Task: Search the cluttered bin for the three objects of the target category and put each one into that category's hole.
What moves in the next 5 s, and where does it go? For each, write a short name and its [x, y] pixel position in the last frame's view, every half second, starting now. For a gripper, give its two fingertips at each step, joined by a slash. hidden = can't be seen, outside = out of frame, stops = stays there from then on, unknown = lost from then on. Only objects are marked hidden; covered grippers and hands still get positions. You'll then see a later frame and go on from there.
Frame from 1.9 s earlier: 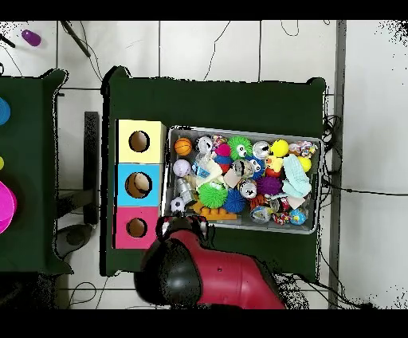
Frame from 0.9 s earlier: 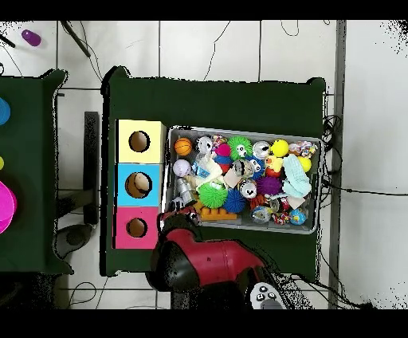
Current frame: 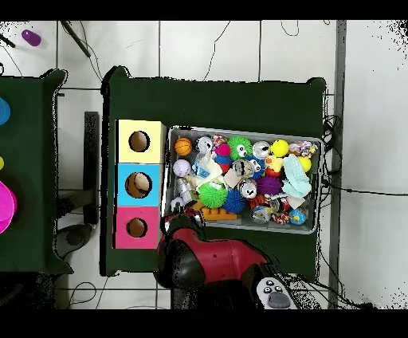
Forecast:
gripper: [182, 207]/[182, 207] [171, 212]/[184, 208] [167, 199]/[179, 195] [170, 187]/[183, 184] [176, 186]/[189, 182] [174, 188]/[186, 184] [172, 189]/[185, 184] [188, 196]/[199, 191] [204, 199]/[215, 195] [217, 187]/[228, 184] [217, 181]/[229, 179]

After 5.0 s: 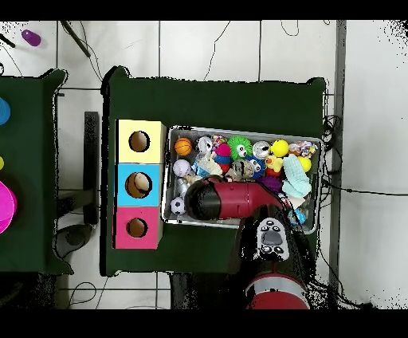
gripper: [217, 181]/[229, 179] [212, 178]/[225, 176] [206, 178]/[219, 177] [207, 173]/[220, 173] [210, 166]/[223, 166] [203, 160]/[216, 161] [199, 165]/[212, 166] [201, 175]/[213, 176] [195, 181]/[207, 182] [192, 182]/[203, 183] [197, 181]/[209, 183]

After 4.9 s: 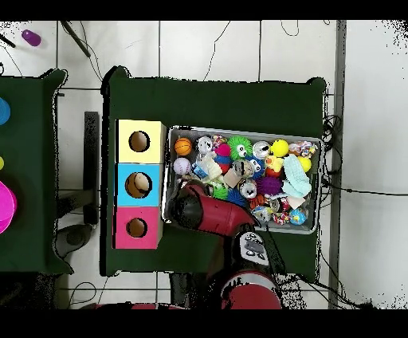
blue and white crushed can: [201, 171] [201, 170] [201, 169] [201, 169] [202, 167] [204, 164] stops
gripper: [196, 181]/[208, 183] [199, 179]/[210, 181] [197, 176]/[209, 178] [195, 179]/[207, 181] [196, 173]/[208, 175] [199, 171]/[212, 173] [201, 169]/[213, 171] stops

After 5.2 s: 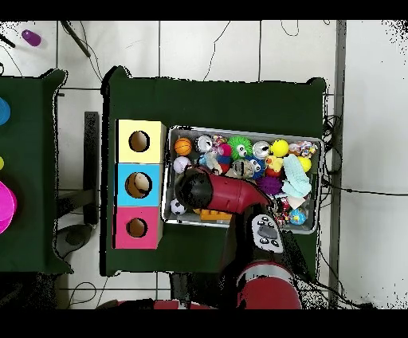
gripper: [199, 169]/[211, 170] [206, 169]/[206, 169] [205, 169]/[205, 169] [204, 168]/[204, 168] [203, 168]/[203, 168] [196, 175]/[196, 175] [195, 172]/[197, 172] [194, 169]/[208, 170] [196, 165]/[209, 166] [196, 162]/[209, 163] [201, 163]/[214, 164]

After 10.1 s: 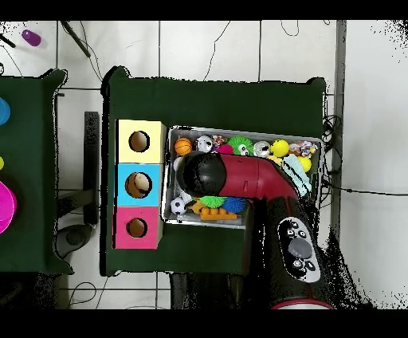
gripper: [207, 163]/[207, 163] [200, 164]/[213, 164] [192, 160]/[206, 160] [189, 157]/[202, 156] [199, 166]/[213, 166] [215, 180]/[228, 180] [219, 186]/[232, 187] [217, 189]/[230, 191] [216, 191]/[229, 192] [213, 188]/[225, 190] [211, 182]/[223, 185]

